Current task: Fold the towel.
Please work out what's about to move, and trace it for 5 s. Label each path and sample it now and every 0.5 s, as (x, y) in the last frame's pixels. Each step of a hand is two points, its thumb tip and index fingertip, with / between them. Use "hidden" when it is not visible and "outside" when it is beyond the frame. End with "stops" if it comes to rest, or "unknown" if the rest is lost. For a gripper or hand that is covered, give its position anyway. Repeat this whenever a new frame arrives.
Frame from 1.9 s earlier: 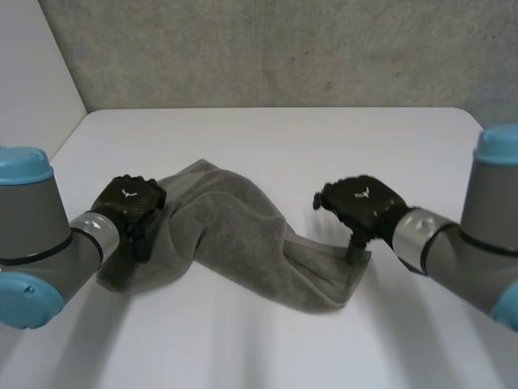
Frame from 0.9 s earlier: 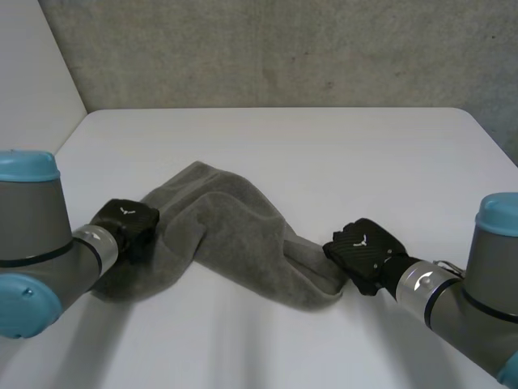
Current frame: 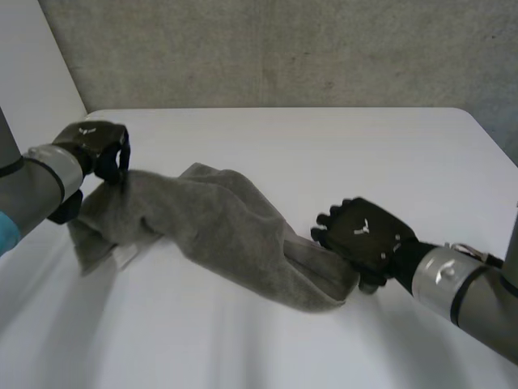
gray towel: (213, 232) (215, 236) (214, 232) (210, 229) (237, 86) (245, 189) (254, 255) (254, 264) (251, 265) (249, 265) (252, 249)
left hand: (116, 178)/(124, 172) (123, 214)/(131, 206) (111, 193)/(123, 186) (89, 153)/(107, 146) (91, 62)/(107, 52) (115, 217)/(129, 208) (142, 297)/(166, 239) (167, 285)/(191, 226) (192, 258)/(213, 215) (212, 235)/(229, 207) (208, 204)/(219, 188)
right hand: (367, 290)/(315, 238) (353, 312)/(317, 278) (370, 250)/(344, 231) (402, 161)/(384, 147) (401, 70)/(384, 52) (385, 206)/(363, 192) (414, 224)/(394, 213) (414, 227)/(395, 217) (404, 239)/(386, 229) (396, 248)/(378, 239) (405, 221)/(387, 211)

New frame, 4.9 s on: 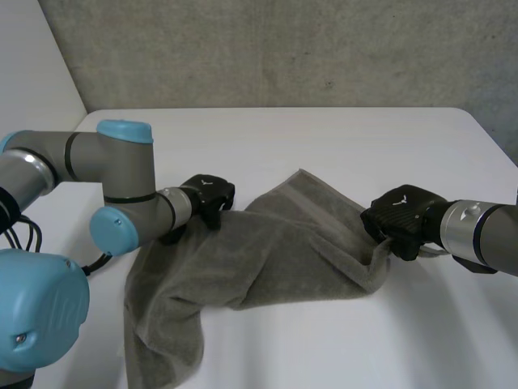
gray towel: (249, 265) (263, 186) (282, 144) (274, 140) (261, 159) (266, 210) (271, 220) (276, 229) stops
left hand: (216, 226)/(227, 211) (177, 116)/(190, 99) (134, 52)/(147, 33) (143, 71)/(152, 57) (157, 159)/(170, 142) (137, 252)/(156, 226) (125, 268)/(146, 234) (113, 285)/(136, 243) (116, 288)/(140, 248) (121, 288)/(145, 252) (121, 279)/(139, 254)
right hand: (395, 249)/(377, 240) (447, 112)/(426, 97) (438, 58)/(420, 41) (395, 97)/(378, 79) (389, 175)/(366, 159) (401, 246)/(371, 219) (413, 274)/(379, 238) (425, 302)/(386, 257) (424, 309)/(394, 268) (409, 303)/(389, 273) (415, 291)/(399, 274)

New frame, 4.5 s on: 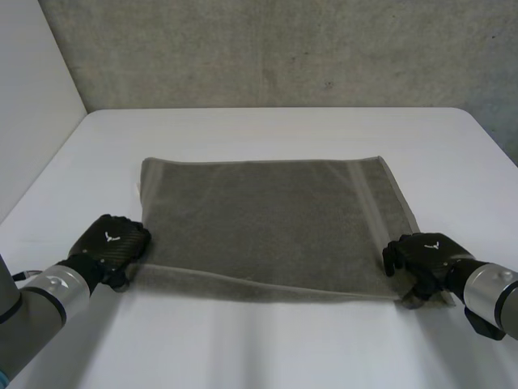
gray towel: (276, 229) (276, 228) (273, 216) (275, 220) (279, 235) (282, 246) (282, 246) (282, 246) (279, 233) (277, 220) (275, 207)
left hand: (121, 288)/(145, 252) (121, 279)/(139, 254) (95, 255)/(112, 230) (75, 230)/(91, 205) (96, 216)/(111, 194) (132, 203)/(147, 186) (131, 214)/(148, 194) (132, 217)/(148, 197) (139, 202)/(154, 182) (146, 186)/(160, 168) (153, 170)/(166, 153)
right hand: (409, 303)/(389, 273) (415, 291)/(399, 274) (436, 263)/(421, 253) (453, 233)/(437, 226) (441, 233)/(419, 215) (417, 249)/(386, 211) (397, 325)/(359, 277) (392, 366)/(354, 318) (395, 301)/(366, 264) (398, 237)/(379, 210) (401, 172)/(391, 156)

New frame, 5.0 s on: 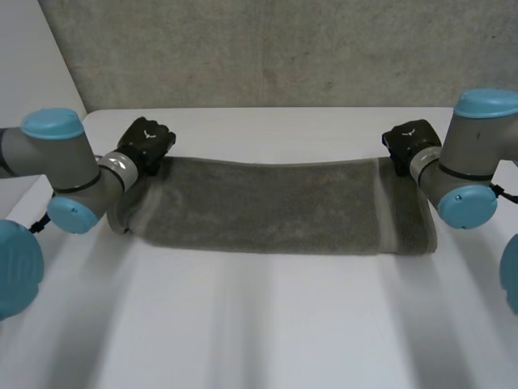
gray towel: (275, 207) (274, 213) (275, 217) (281, 217) (286, 217) (290, 217) (290, 217) (289, 218) (287, 220) (291, 221) (294, 222)
left hand: (153, 170)/(166, 153) (134, 193)/(157, 154) (123, 211)/(151, 161) (124, 221)/(149, 176) (125, 232)/(147, 191) (133, 239)/(149, 204) (143, 234)/(151, 210) (135, 227)/(143, 210) (124, 234)/(135, 212) (130, 247)/(147, 219) (137, 260)/(159, 225)
right hand: (401, 172)/(391, 156) (406, 202)/(383, 157) (415, 222)/(387, 166) (430, 228)/(409, 185) (445, 234)/(430, 205) (453, 239)/(441, 219) (452, 242)/(438, 222) (454, 241)/(440, 220) (460, 238)/(445, 216) (463, 238)/(448, 216) (467, 239)/(451, 217)

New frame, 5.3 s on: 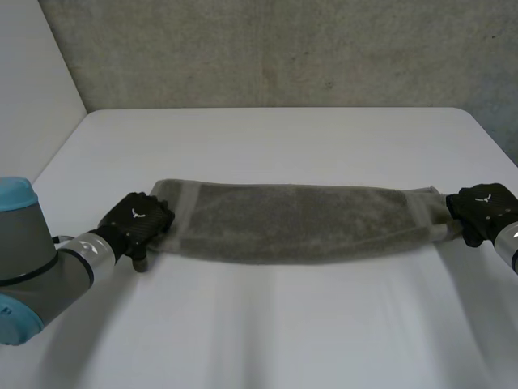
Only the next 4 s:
gray towel: (296, 222) (288, 224) (280, 226) (272, 229) (272, 229) (272, 229) (272, 229) (296, 233) (273, 232)
left hand: (141, 268)/(166, 229) (145, 250)/(168, 206) (148, 233)/(171, 182) (152, 215)/(173, 159) (204, 229)/(219, 179) (210, 227)/(223, 179) (204, 218)/(215, 185) (206, 220)/(212, 170) (191, 206)/(205, 150)
right hand: (469, 240)/(453, 217) (425, 233)/(404, 198) (382, 226)/(355, 179) (339, 220)/(305, 160) (358, 267)/(322, 204) (363, 278)/(330, 215) (360, 270)/(336, 232) (390, 260)/(368, 229) (269, 259)/(238, 226)

